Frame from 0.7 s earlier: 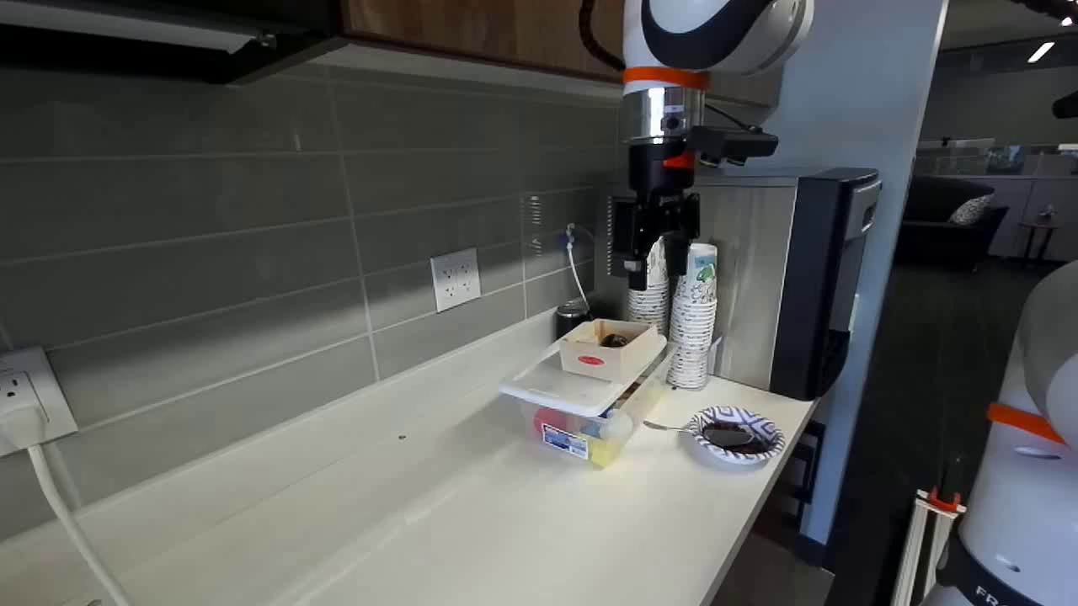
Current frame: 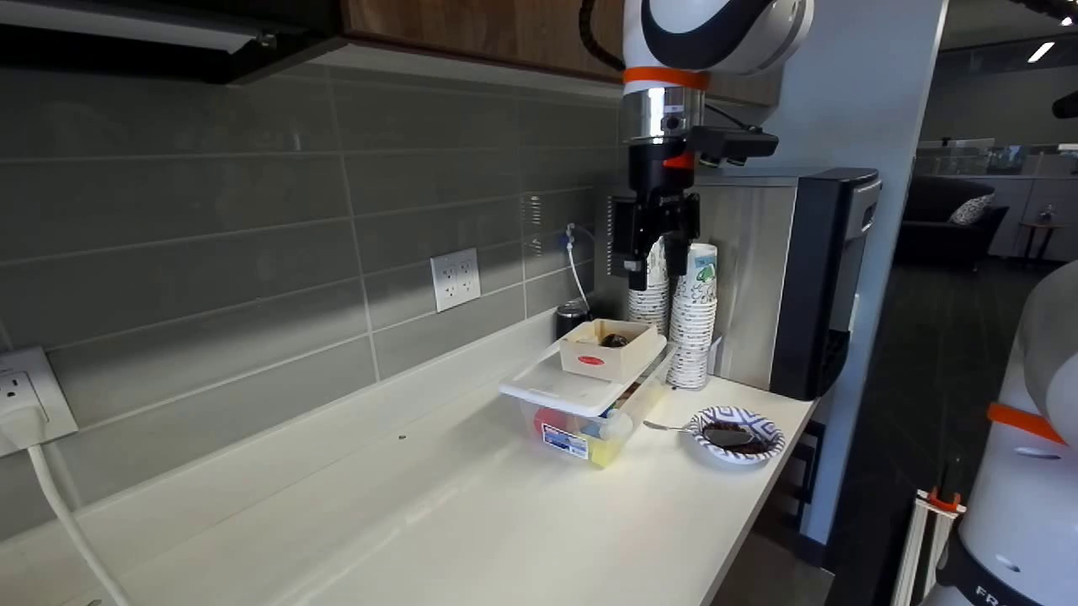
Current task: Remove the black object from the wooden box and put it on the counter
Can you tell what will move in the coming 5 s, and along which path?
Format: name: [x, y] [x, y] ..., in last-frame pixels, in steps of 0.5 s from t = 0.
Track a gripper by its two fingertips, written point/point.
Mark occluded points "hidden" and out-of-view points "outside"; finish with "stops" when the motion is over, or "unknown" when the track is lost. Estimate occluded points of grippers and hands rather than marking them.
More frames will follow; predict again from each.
black round object: [615, 347] [615, 347] [615, 347] [615, 347] [615, 347] [615, 347] [615, 347] [615, 347] [615, 347] [613, 338] [614, 312]
gripper: [678, 274]/[641, 289] [678, 274]/[641, 289] [659, 290]/[622, 305] [626, 308]/[590, 322] [625, 310]/[590, 323] [621, 322]/[588, 336] [629, 323]/[596, 337] [632, 329]/[600, 344] [625, 341]/[610, 348] [620, 330]/[609, 335] [618, 299]/[606, 305]

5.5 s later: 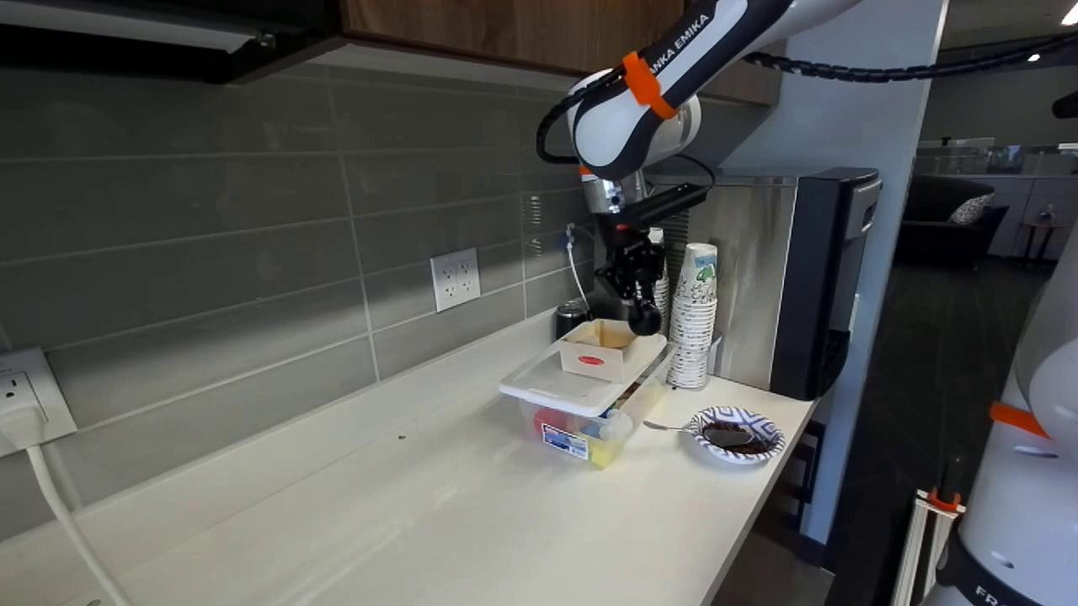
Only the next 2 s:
black round object: [643, 318] [691, 324] [720, 374] [690, 397] [647, 406]
gripper: [650, 308]/[638, 316] [696, 306]/[685, 315] [735, 363]/[723, 372] [678, 367]/[664, 373] [653, 403]/[639, 409]

